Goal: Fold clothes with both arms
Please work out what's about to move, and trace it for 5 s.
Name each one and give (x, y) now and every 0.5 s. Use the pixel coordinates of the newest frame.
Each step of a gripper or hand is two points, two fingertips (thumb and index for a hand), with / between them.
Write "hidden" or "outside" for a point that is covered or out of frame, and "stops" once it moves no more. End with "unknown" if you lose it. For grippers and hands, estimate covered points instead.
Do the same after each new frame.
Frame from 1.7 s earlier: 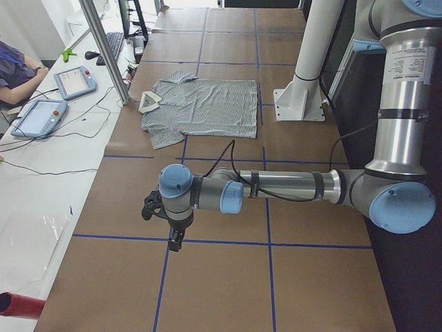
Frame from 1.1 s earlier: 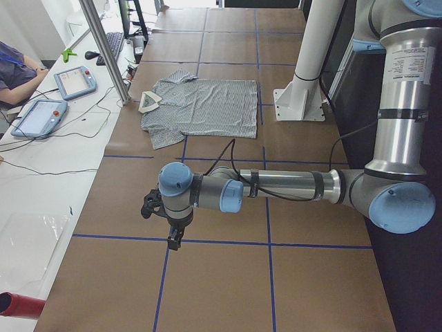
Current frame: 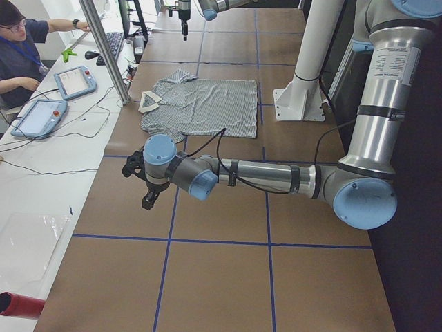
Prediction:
hand on the left: (37, 82)/(39, 89) (36, 86)/(39, 90) (34, 89)/(36, 94) (31, 94)/(28, 102) (33, 91)/(33, 97) (35, 87)/(37, 91) (35, 85)/(38, 89) stops
hand on the right: (87, 30)/(92, 28) (78, 31)/(83, 30) (68, 29)/(72, 27) (57, 21)/(56, 15) (46, 19)/(43, 12) (38, 18)/(33, 10) (37, 20)/(32, 12) stops
robot's left gripper: (151, 205)/(164, 185) (151, 197)/(162, 177) (150, 188)/(160, 169) (150, 183)/(159, 164) (150, 183)/(159, 164) (150, 183)/(159, 164) (150, 183)/(159, 164) (149, 182)/(159, 163) (148, 181)/(158, 162) (146, 165)/(155, 149) (159, 145)/(161, 130)
robot's right gripper: (186, 42)/(184, 36) (178, 65)/(179, 59) (177, 71)/(179, 64) (177, 74)/(178, 67) (177, 73)/(177, 70) (176, 71)/(176, 71) (176, 79)/(176, 79) (174, 86)/(174, 86) (169, 89)/(169, 89) (169, 89)/(170, 84) (178, 75)/(179, 67)

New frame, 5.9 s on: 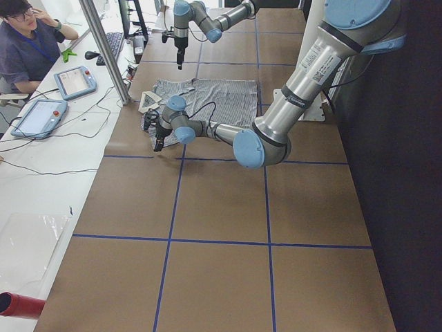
hand on the right: (37, 17)/(29, 10) (37, 18)/(30, 15) (38, 18)/(32, 20) (39, 18)/(33, 21) (40, 16)/(33, 19) (39, 16)/(33, 20) stops
robot's left gripper: (156, 151)/(157, 138) (156, 152)/(157, 141) (156, 149)/(157, 142) (156, 138)/(156, 137) (163, 113)/(163, 113) (171, 109)/(171, 108) (166, 112)/(165, 104) (159, 121)/(158, 109) (170, 125)/(169, 112) (175, 129)/(175, 117) (175, 127)/(175, 117)

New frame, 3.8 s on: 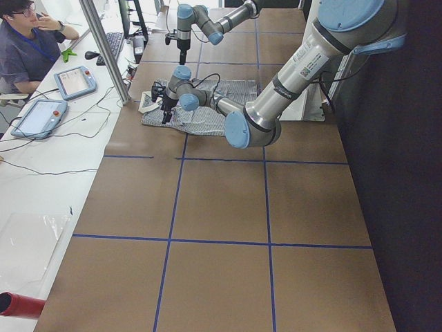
robot's left gripper: (163, 124)/(163, 111) (174, 127)/(174, 115) (175, 129)/(175, 118) (176, 124)/(175, 118) (177, 120)/(177, 112) (178, 118)/(178, 109) (192, 121)/(193, 108) (202, 124)/(204, 110) stops
robot's right gripper: (183, 71)/(184, 64) (183, 71)/(184, 64) (183, 71)/(184, 64) (183, 71)/(184, 64) (183, 71)/(184, 64) (183, 72)/(185, 64) (193, 70)/(195, 63) (231, 76)/(233, 70) (250, 82)/(252, 75) (253, 84)/(255, 76) (254, 85)/(255, 78)

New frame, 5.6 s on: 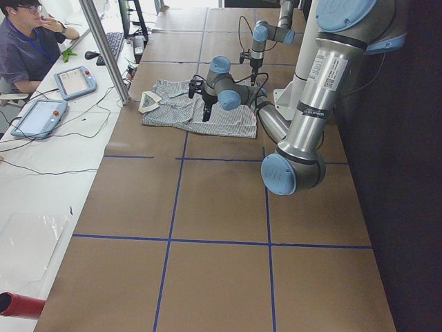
robot's left gripper: (204, 121)/(206, 107) (204, 121)/(206, 107) (204, 121)/(206, 107) (205, 122)/(206, 108) (237, 132)/(232, 119) (260, 138)/(253, 127) (261, 141)/(255, 130) (259, 140)/(252, 130) (258, 142)/(251, 132) (257, 141)/(252, 134) (255, 139)/(254, 137)

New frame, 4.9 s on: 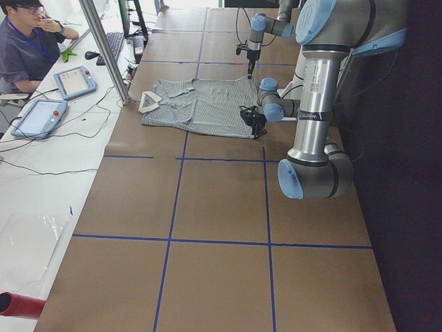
striped polo shirt: (202, 107) (203, 105) (205, 104) (213, 104) (220, 104) (213, 105) (206, 106) (198, 107) stops
robot's left gripper: (255, 139)/(253, 136) (254, 133)/(254, 132) (258, 125)/(258, 124) (278, 114)/(278, 114) (274, 108)/(274, 108) (243, 104)/(243, 104) (211, 112)/(211, 111) (187, 119)/(187, 118) (178, 128)/(178, 127) (178, 128)/(178, 127) (179, 124)/(179, 123)
robot's right gripper: (250, 79)/(250, 79) (249, 79)/(249, 79) (253, 75)/(253, 74) (267, 66)/(267, 65) (258, 64)/(258, 64) (230, 64)/(230, 64) (203, 65)/(203, 65) (183, 73)/(183, 73) (175, 74)/(175, 74) stops

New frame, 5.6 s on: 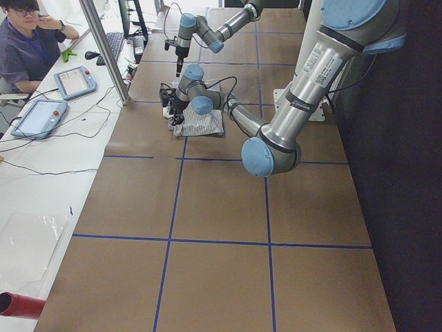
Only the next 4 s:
striped polo shirt: (195, 109) (195, 109) (195, 109) (195, 109) (197, 108) (201, 105) (210, 101) (226, 95) (239, 90)
robot's left gripper: (173, 125)/(171, 116) (170, 121)/(168, 106) (174, 113)/(171, 98) (174, 111)/(171, 97) (174, 111)/(171, 96) (174, 110)/(172, 95) (177, 107)/(175, 92) (185, 106)/(183, 91) (206, 108)/(203, 93)
robot's right gripper: (178, 77)/(179, 74) (196, 77)/(197, 72) (209, 81)/(211, 75) (214, 85)/(215, 80) (215, 85)/(216, 82) (220, 82)/(220, 82) (244, 73)/(244, 73) (269, 67)/(269, 67) (269, 69)/(269, 65)

